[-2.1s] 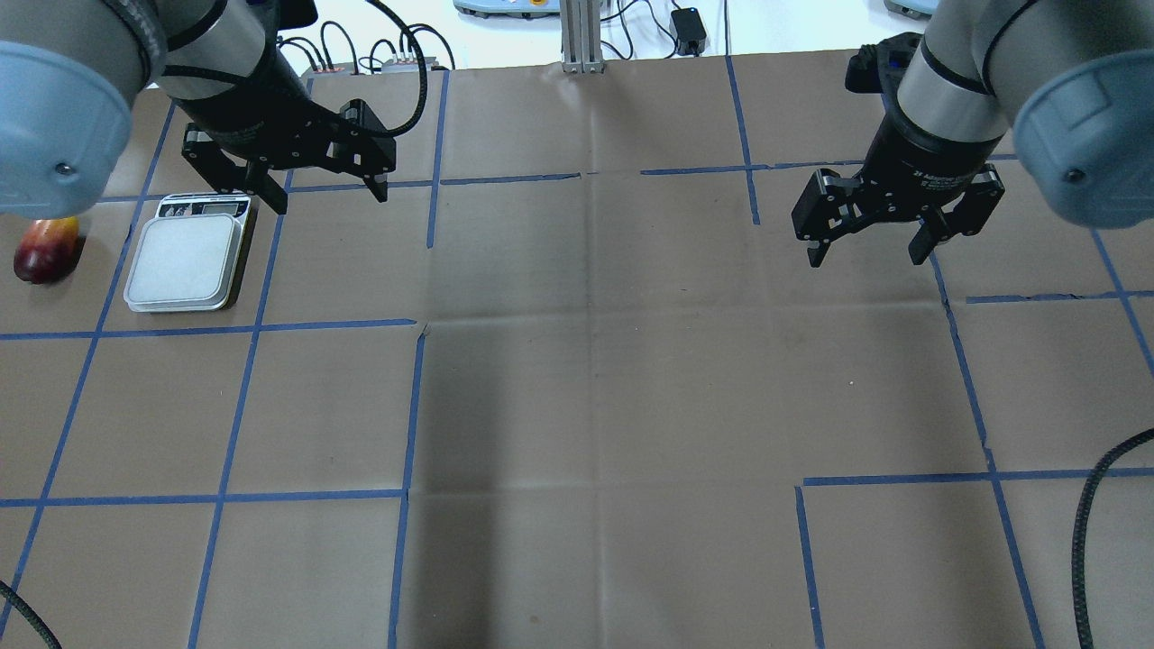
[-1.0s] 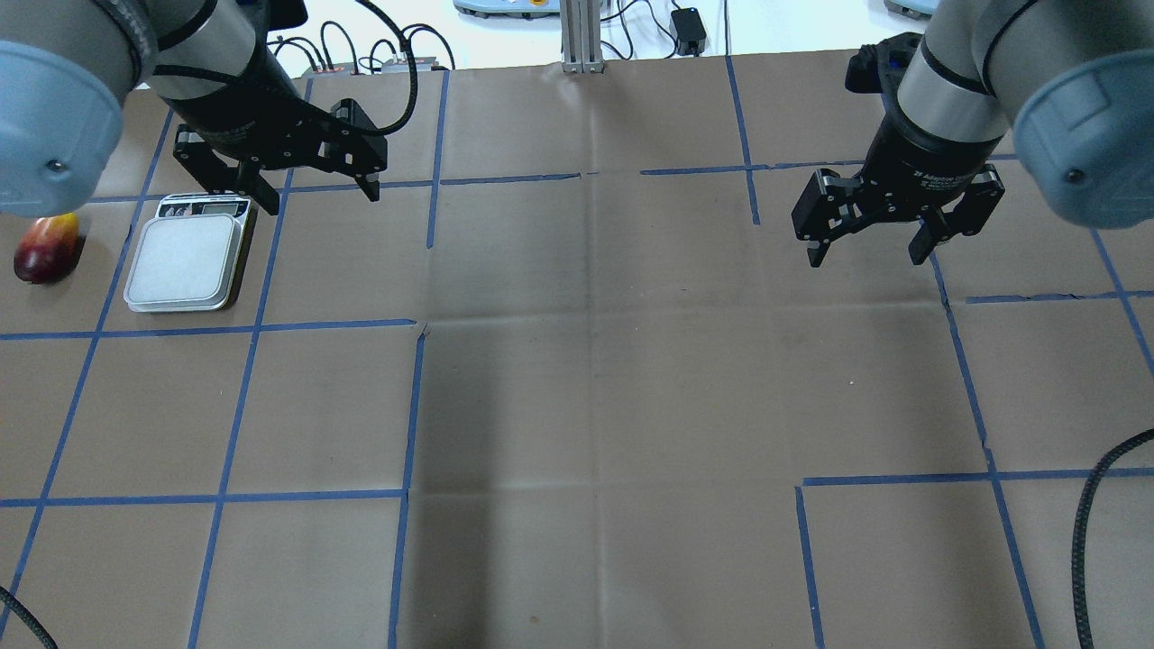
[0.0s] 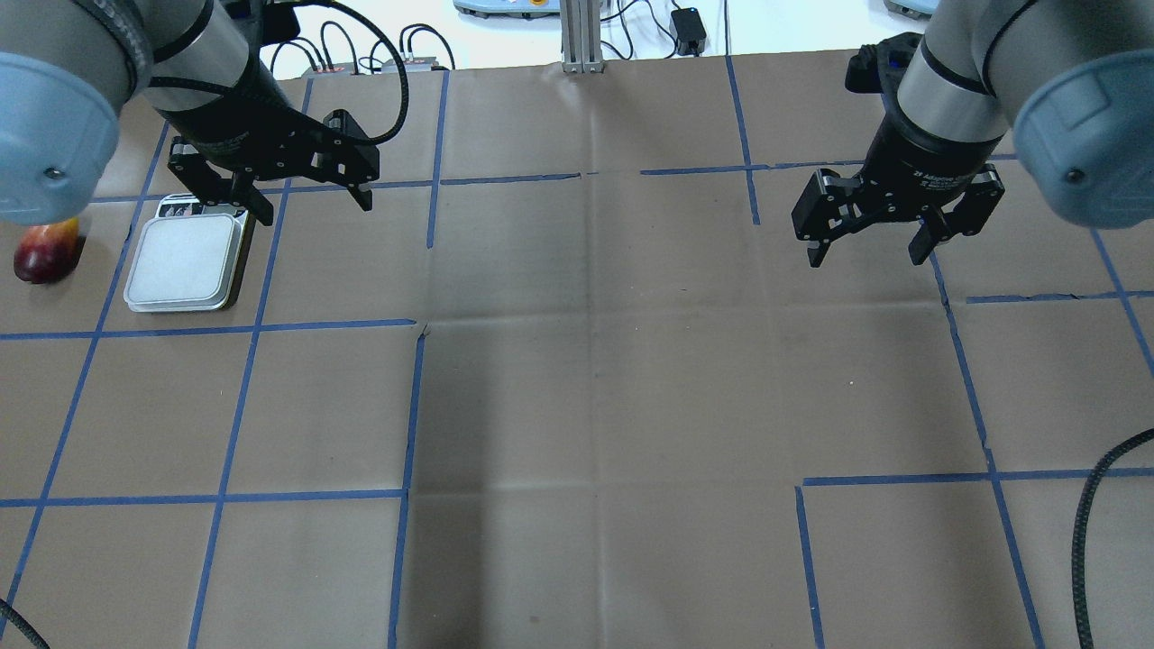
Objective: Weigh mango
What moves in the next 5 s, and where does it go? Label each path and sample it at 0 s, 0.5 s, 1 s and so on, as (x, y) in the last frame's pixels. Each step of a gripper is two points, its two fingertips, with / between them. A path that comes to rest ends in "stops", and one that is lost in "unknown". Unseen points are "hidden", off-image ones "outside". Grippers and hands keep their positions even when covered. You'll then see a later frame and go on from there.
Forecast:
red-yellow mango: (49, 247) (49, 247) (49, 247) (49, 247) (49, 247) (49, 247) (49, 247) (48, 247) (69, 243) (110, 237) (149, 231)
robot's left gripper: (275, 216)/(364, 202) (212, 228)/(297, 213) (95, 239)/(173, 221) (21, 224)/(89, 209) outside/(45, 218) (4, 242)/(56, 234) (15, 245)/(63, 242) (21, 256)/(66, 253) (21, 258)/(57, 257) (78, 233)/(114, 233) (132, 245)/(170, 246)

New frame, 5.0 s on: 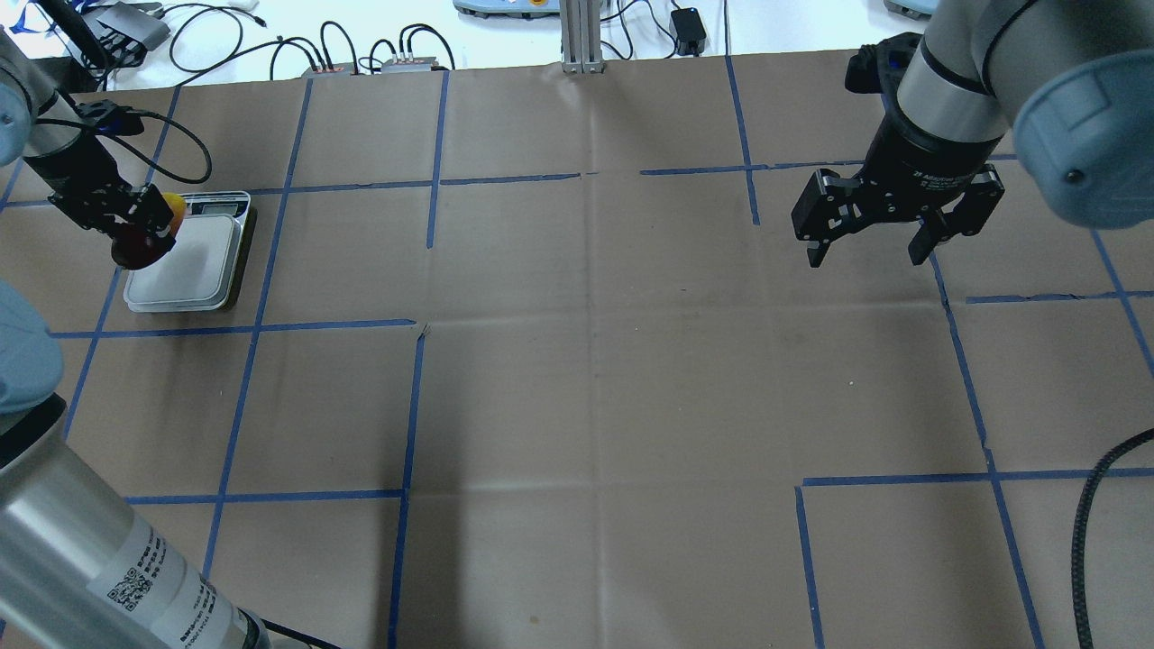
robot's left gripper: (131, 245)/(169, 245) (145, 252)/(182, 252) (143, 245)/(180, 246) (115, 227)/(172, 229) (92, 196)/(163, 192) (222, 165)/(307, 158) (300, 210)/(386, 197) (295, 237)/(382, 225) (269, 244)/(359, 236) stops

